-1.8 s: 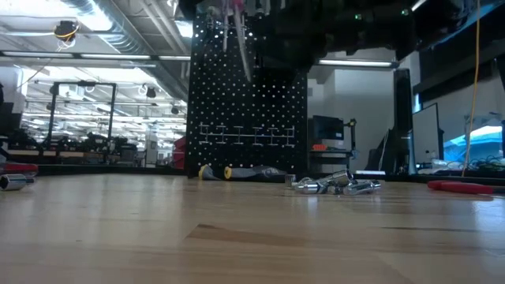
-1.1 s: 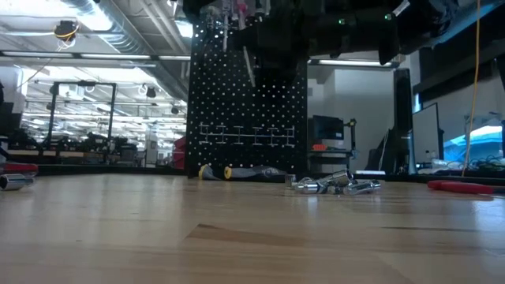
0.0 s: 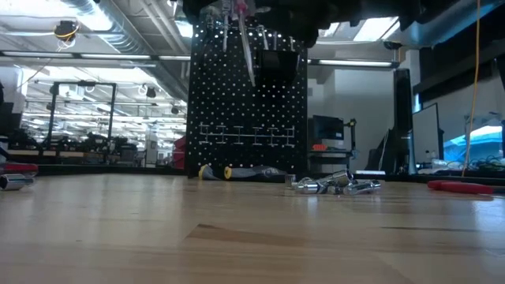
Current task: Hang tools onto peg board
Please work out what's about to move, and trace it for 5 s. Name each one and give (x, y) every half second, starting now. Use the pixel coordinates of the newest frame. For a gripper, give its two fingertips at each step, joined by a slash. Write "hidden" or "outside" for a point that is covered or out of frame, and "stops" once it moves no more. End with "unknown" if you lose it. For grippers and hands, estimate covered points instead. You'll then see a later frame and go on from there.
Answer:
red-handled screwdriver: (242, 28) (243, 29) (236, 45) (206, 61) (199, 68) (199, 77) (201, 90) (205, 95) (205, 104) (204, 118) (203, 121)
robot's left gripper: outside outside (239, 21)/(242, 14) (205, 43)/(212, 42) (200, 44)/(208, 44) (200, 55)/(207, 54) (200, 69)/(208, 69) (207, 79)/(215, 79) (208, 82)/(216, 81) (205, 102)/(212, 101) (207, 105)/(217, 105)
robot's right gripper: outside/(259, 19) (262, 4)/(263, 17) (311, 37)/(310, 47) (320, 68)/(319, 76) (319, 63)/(317, 72) (318, 62)/(317, 71) (318, 62)/(316, 71) (318, 62)/(317, 71) (319, 64)/(317, 72) stops

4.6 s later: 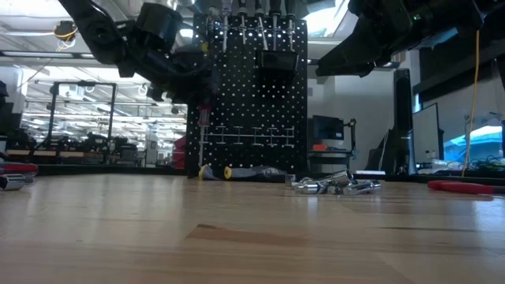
robot's left gripper: (205, 105)/(213, 104) (206, 106)/(217, 106) (191, 82)/(203, 80) (172, 77)/(182, 74) (180, 62)/(190, 60) (193, 97)/(201, 97) (198, 105)/(204, 105) (197, 106)/(203, 107) (197, 102)/(203, 103) (166, 97)/(171, 96) (136, 110)/(146, 105)

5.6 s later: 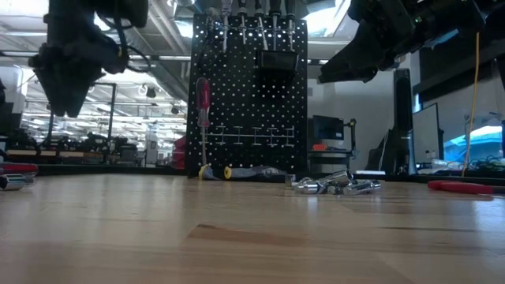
robot's left gripper: (63, 114)/(75, 116) (30, 139)/(34, 147) (14, 159)/(14, 167) outside outside outside outside outside outside outside outside

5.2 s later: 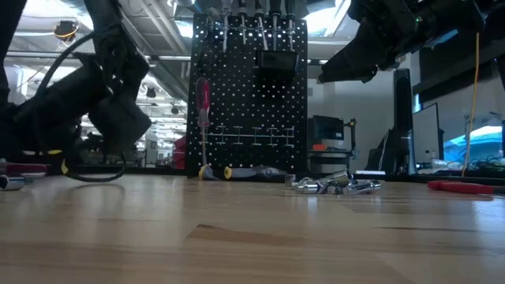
red-handled screwdriver: (17, 170) (25, 172) (33, 173) (33, 173) (39, 172) (40, 173) (67, 153) (127, 103) (213, 35) (234, 12) (234, 12)
robot's left gripper: outside outside (9, 170)/(3, 173) (38, 165)/(37, 169) (54, 176)/(57, 180) (56, 183)/(58, 186) (92, 167)/(93, 169) (163, 95)/(166, 93) (230, 3)/outside outside outside
robot's right gripper: (323, 70)/(321, 79) (322, 69)/(320, 78) (322, 69)/(320, 78) (322, 69)/(320, 78) (323, 69)/(320, 78) (323, 68)/(320, 78) (323, 69)/(320, 78) (322, 69)/(320, 78) (307, 21)/(306, 36) outside outside

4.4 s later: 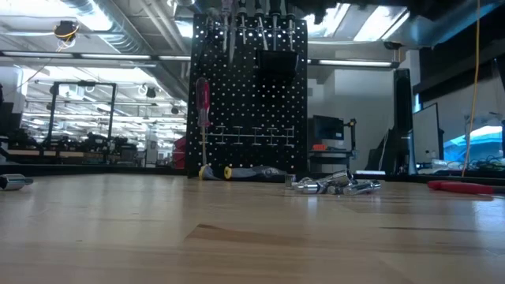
red-handled screwdriver: (234, 12) (234, 12) (234, 12) (250, 13) (290, 18) (320, 31) (313, 77) (299, 84) (297, 91) (295, 101) (294, 104)
robot's left gripper: outside outside outside outside outside (203, 13)/(207, 5) stops
robot's right gripper: outside outside outside outside outside (318, 35)/(321, 38) (311, 67)/(314, 70) (295, 74)/(298, 76) (293, 85)/(296, 87) (291, 94)/(295, 95) (290, 95)/(294, 97)

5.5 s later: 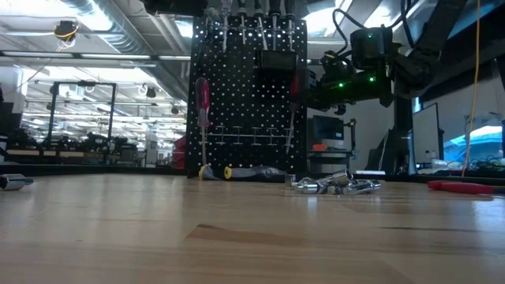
red-handled screwdriver: (294, 108) (292, 119) (291, 124) (292, 125) (293, 125) (294, 125) (290, 126) stops
robot's right gripper: (289, 98)/(294, 101) (286, 96)/(294, 100) (290, 106)/(297, 109) (289, 109)/(297, 111) (285, 99)/(293, 101) (305, 98)/(312, 99) (296, 124)/(299, 123) (292, 124)/(292, 124) (286, 118)/(286, 118) (275, 114)/(275, 115) (283, 120)/(283, 120)

